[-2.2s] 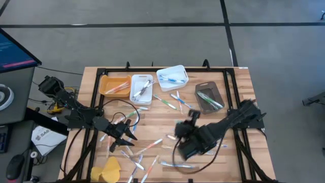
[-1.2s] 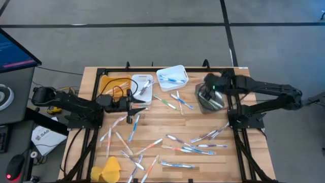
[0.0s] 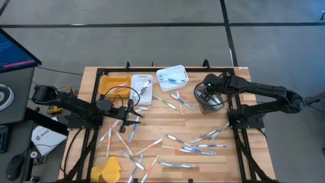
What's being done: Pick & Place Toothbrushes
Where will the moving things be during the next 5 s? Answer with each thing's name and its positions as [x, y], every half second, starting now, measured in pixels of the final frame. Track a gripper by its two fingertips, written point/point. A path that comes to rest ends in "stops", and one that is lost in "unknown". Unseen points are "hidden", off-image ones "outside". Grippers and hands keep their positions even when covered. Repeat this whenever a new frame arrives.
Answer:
robot's left gripper: [143, 117]/[142, 123] [144, 107]/[144, 112] stops
robot's right gripper: [207, 87]/[207, 87] [204, 91]/[204, 91] [205, 92]/[205, 92] [203, 92]/[203, 92] [200, 93]/[200, 93] [200, 94]/[202, 92] [199, 93]/[202, 89] [193, 104]/[194, 98] [197, 121]/[196, 116] [200, 134]/[198, 129] [202, 138]/[200, 132]

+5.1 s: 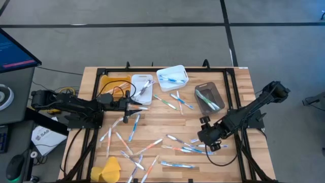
purple toothbrush: [204, 136] [204, 136] [204, 136] [204, 136] [204, 136] [204, 136] [204, 136] [201, 135] [192, 131] [180, 124] [162, 109]
purple toothbrush: [212, 146] [212, 146] [212, 146] [211, 146] [210, 146] [210, 146] [210, 146] [212, 148] [216, 155] [219, 160] [219, 160]
robot's right gripper: [203, 138]/[201, 133] [204, 140]/[203, 134] [205, 140]/[203, 135] [205, 140]/[204, 135] [205, 140]/[204, 135] [205, 140]/[203, 135] [205, 140]/[203, 135] [204, 138]/[204, 137] [201, 133]/[201, 133] [177, 121]/[177, 121] [156, 107]/[156, 106]

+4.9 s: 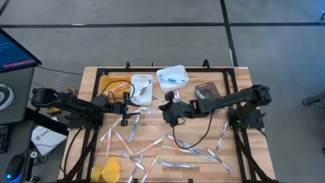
purple toothbrush: [163, 110] [160, 106] [160, 106] [159, 105] [159, 105] [158, 104] [152, 96] [146, 87] [145, 86] [144, 87] [144, 88]
robot's left gripper: [142, 107]/[141, 112] [145, 104]/[145, 110] [154, 104]/[154, 112] [155, 105]/[155, 113] [156, 105]/[156, 106] [156, 105]/[156, 105] [152, 98]/[152, 98] [146, 85]/[147, 85] [146, 83]/[146, 83] [145, 85]/[145, 85] [143, 84]/[144, 85]
robot's right gripper: [159, 107]/[159, 107] [155, 106]/[155, 106] [156, 106]/[156, 106] [156, 106]/[156, 106] [156, 106]/[156, 105] [162, 104]/[161, 100] [176, 111]/[176, 107] stops

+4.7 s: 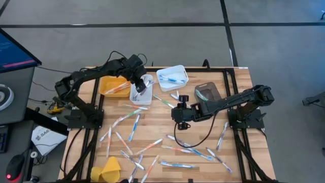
robot's left gripper: [144, 85]/[144, 85] [142, 83]/[143, 84] [141, 85]/[141, 86] [141, 85]/[141, 86] [140, 85]/[141, 86] [140, 84]/[141, 86] [139, 80]/[141, 83] [141, 89]/[142, 93] [142, 109]/[142, 113] [143, 112]/[142, 116] [143, 112]/[142, 116]
robot's right gripper: [174, 112]/[175, 108] [174, 112]/[175, 108] [174, 112]/[175, 108] [174, 111]/[175, 107] [174, 111]/[175, 107] [174, 111]/[175, 107] [175, 117]/[175, 113] [170, 114]/[170, 110] [166, 107]/[166, 103] stops

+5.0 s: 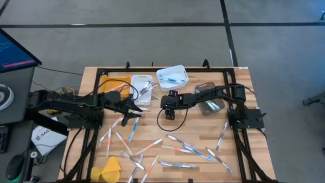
green toothbrush: [165, 102] [165, 105] [165, 107] [169, 108] [178, 108] [191, 104] [201, 98] [203, 97] stops
robot's right gripper: [166, 109]/[167, 101] [166, 110]/[167, 105] [167, 109]/[167, 108] [169, 108]/[169, 108] [177, 107]/[177, 107] [195, 104]/[195, 103] [203, 102]/[204, 101] [205, 100]/[205, 99] [209, 101]/[209, 100] stops

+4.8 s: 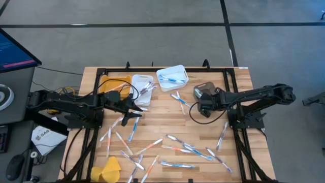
robot's left gripper: [143, 111]/[142, 116] [143, 111]/[142, 116] [143, 111]/[142, 116] [143, 111]/[142, 116] [143, 114]/[142, 118] [139, 123]/[137, 127] [128, 134]/[125, 138] [123, 138]/[120, 141] stops
robot's right gripper: [208, 100]/[208, 100] [209, 99]/[209, 98] [208, 100]/[210, 98] [206, 101]/[210, 96] [195, 103]/[198, 96] [186, 114]/[187, 106] stops

